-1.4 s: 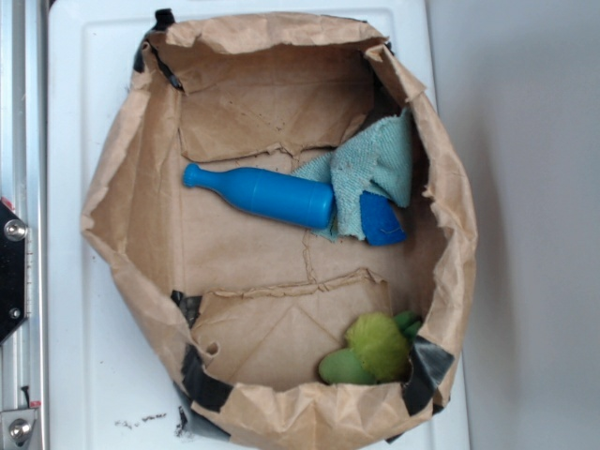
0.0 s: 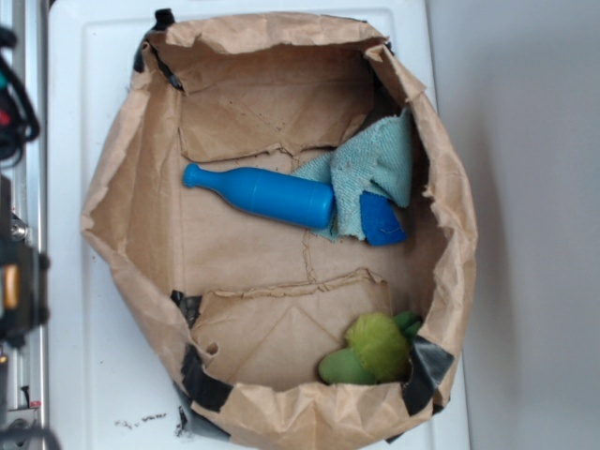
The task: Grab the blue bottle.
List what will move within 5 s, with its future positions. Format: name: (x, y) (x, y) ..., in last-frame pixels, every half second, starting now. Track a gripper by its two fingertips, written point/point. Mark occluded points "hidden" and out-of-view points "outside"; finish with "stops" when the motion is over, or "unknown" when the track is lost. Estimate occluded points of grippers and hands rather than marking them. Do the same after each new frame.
black robot gripper: outside (35, 183)/(31, 381) (49, 186)/(45, 386) (134, 235)/(120, 413) (172, 247)/(165, 416) (220, 257)/(213, 420) (295, 267)/(272, 422) (330, 188)/(291, 327) (295, 169)/(255, 298) (268, 169)/(232, 288) (283, 159)/(253, 281)

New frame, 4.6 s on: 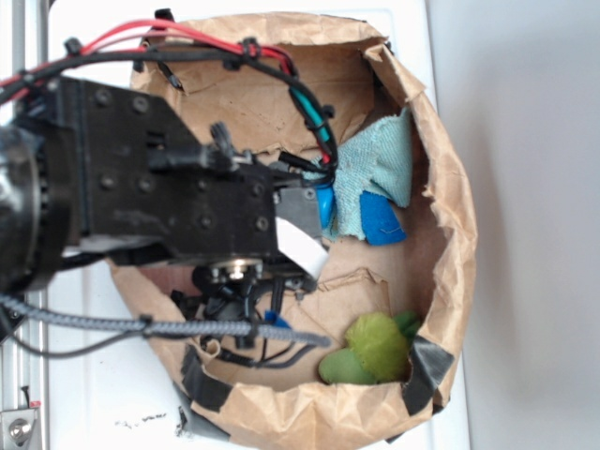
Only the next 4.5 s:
blue plastic bottle: (262, 195) hidden hidden hidden (268, 199) hidden hidden hidden (161, 204) (99, 189)
black robot gripper: (262, 169)/(228, 286) (283, 160)/(252, 283) (283, 164)/(246, 291) (312, 161)/(274, 286) (364, 148)/(330, 262) (329, 161)/(299, 260) (287, 163)/(255, 259) (233, 159)/(193, 260) (201, 157)/(152, 258) (129, 134)/(99, 262)

